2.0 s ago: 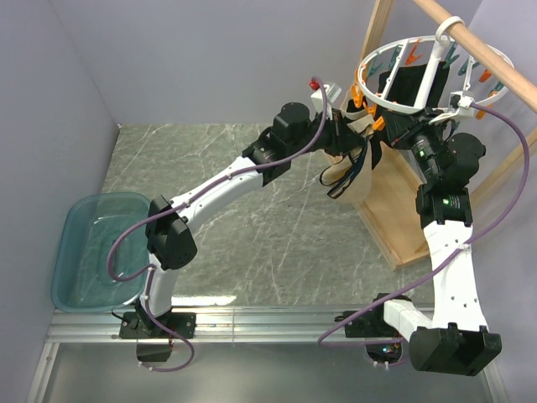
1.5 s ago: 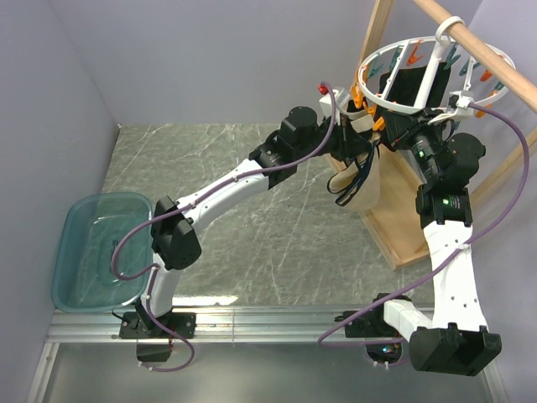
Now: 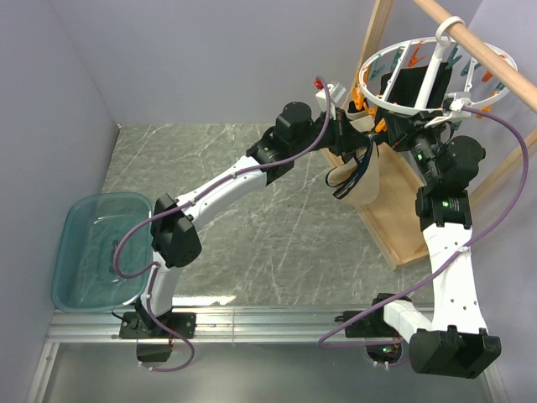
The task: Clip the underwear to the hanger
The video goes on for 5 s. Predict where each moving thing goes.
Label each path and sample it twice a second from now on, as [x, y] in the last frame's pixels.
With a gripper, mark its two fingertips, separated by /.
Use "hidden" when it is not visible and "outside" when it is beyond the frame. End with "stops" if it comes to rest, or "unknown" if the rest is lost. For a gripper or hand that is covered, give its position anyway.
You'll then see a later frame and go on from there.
black striped underwear: [415, 102] [415, 103] [416, 103] [416, 103] [416, 103] [416, 103] [416, 104] [416, 103] [418, 104] [422, 105] [425, 104]
robot's right gripper: [387, 113]/[389, 113] [386, 112]/[388, 112] [386, 112]/[388, 112] [386, 112]/[388, 112] [386, 112]/[388, 112] [386, 113]/[388, 112] [386, 113]/[388, 112] [380, 115]/[388, 114] [371, 122]/[384, 120] [368, 122]/[388, 120] [375, 118]/[395, 117]

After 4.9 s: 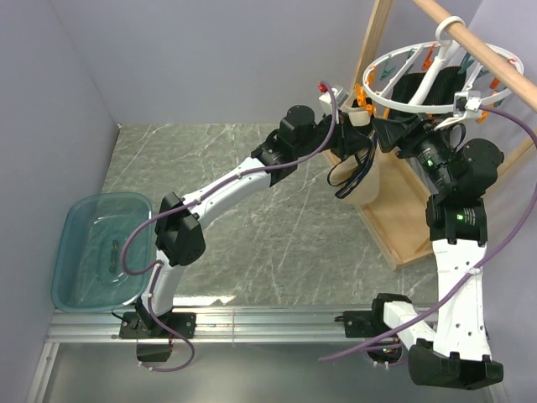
robot's left gripper: [370, 142]/[371, 142] [364, 139]/[372, 144] [360, 140]/[368, 150] [367, 144]/[373, 156] [381, 136]/[387, 149] [397, 126]/[404, 140] [398, 124]/[405, 136] [396, 109]/[404, 119] [396, 110]/[405, 120] stops
robot's right gripper: [375, 118]/[395, 117] [381, 123]/[401, 123] [427, 123]/[446, 124] [422, 147]/[435, 147] [415, 163]/[426, 164] [421, 145]/[432, 144] [400, 140]/[411, 136] [399, 142]/[413, 136] [405, 139]/[423, 132] [405, 133]/[423, 125] [400, 129]/[408, 125]

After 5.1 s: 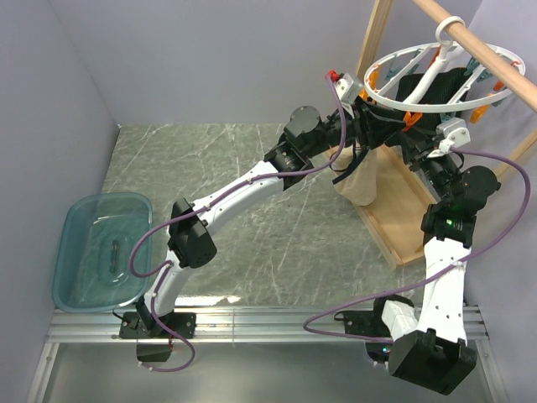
robot's left gripper: [397, 114]/[404, 123] [398, 114]/[405, 121] [401, 111]/[404, 113] [401, 115]/[404, 117] [400, 116]/[403, 119] [403, 117]/[405, 120] [403, 118]/[406, 120] [404, 118]/[406, 121] [403, 121]/[406, 124] [401, 137]/[408, 148] [401, 136]/[407, 145]
robot's right gripper: [399, 129]/[407, 124] [394, 129]/[402, 124] [388, 133]/[398, 127] [410, 117]/[422, 114] [415, 114]/[422, 114] [411, 120]/[417, 120] [414, 120]/[419, 121] [415, 117]/[420, 117] [413, 116]/[413, 116] stops

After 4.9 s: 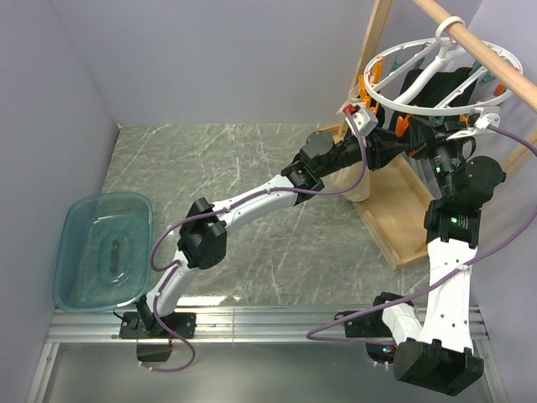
black striped underwear: [432, 104] [431, 105] [432, 106] [432, 107] [431, 107] [432, 107] [432, 108] [431, 108] [431, 110] [432, 114] [433, 116]
robot's left gripper: [401, 136]/[407, 145] [404, 130]/[409, 137] [404, 128]/[407, 131] [405, 128]/[407, 131] [405, 128]/[407, 131] [405, 129]/[407, 133] [397, 144]/[406, 160] [322, 157]/[328, 172] [308, 183]/[315, 195] [323, 171]/[328, 178] [321, 172]/[325, 177]
robot's right gripper: [411, 116]/[411, 116] [411, 117]/[411, 117] [405, 119]/[417, 117] [394, 126]/[411, 123] [398, 119]/[413, 118] [401, 113]/[409, 112] [405, 112]/[410, 111] stops

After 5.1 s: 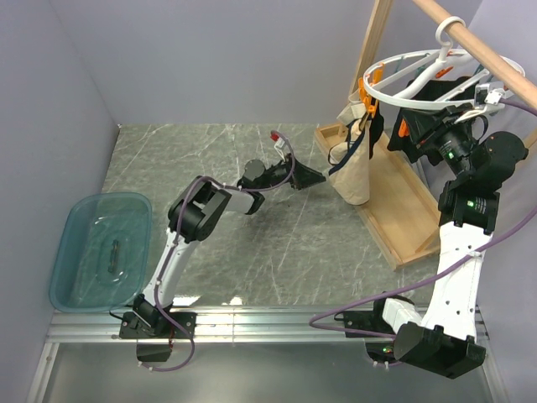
beige underwear with navy trim: [351, 160] [350, 160] [353, 160] [349, 160] [352, 160] [348, 160] [346, 164] [349, 157] [357, 154] [367, 153] [369, 153]
robot's left gripper: [322, 176]/[325, 179] [327, 180]/[329, 178] [332, 182]/[333, 181] [326, 182]/[328, 179] [335, 176]/[336, 174] [333, 180]/[335, 177] [327, 186]/[327, 186] [328, 170]/[328, 170] [342, 169]/[342, 169] [368, 157]/[368, 157] [381, 151]/[381, 151]

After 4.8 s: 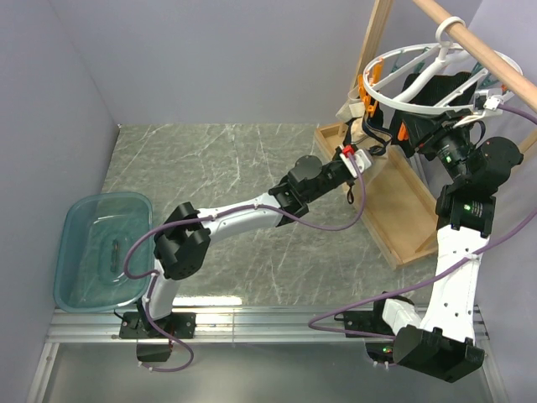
robot's left gripper: [375, 151]/[375, 151] [389, 148]/[389, 148] [394, 150]/[394, 150] [397, 146]/[397, 146] [398, 146]/[398, 146] [400, 145]/[400, 145] [400, 146]/[400, 146] [401, 147]/[401, 147] [402, 146]/[402, 146] [403, 144]/[403, 144] [403, 141]/[403, 141]
robot's right gripper: [404, 114]/[409, 113] [404, 114]/[408, 113] [402, 114]/[407, 114] [400, 115]/[405, 115] [400, 117]/[405, 117] [398, 119]/[403, 119] [398, 121]/[403, 120] [398, 121]/[403, 120] [398, 121]/[403, 120] [397, 121]/[403, 120] [386, 128]/[397, 128]

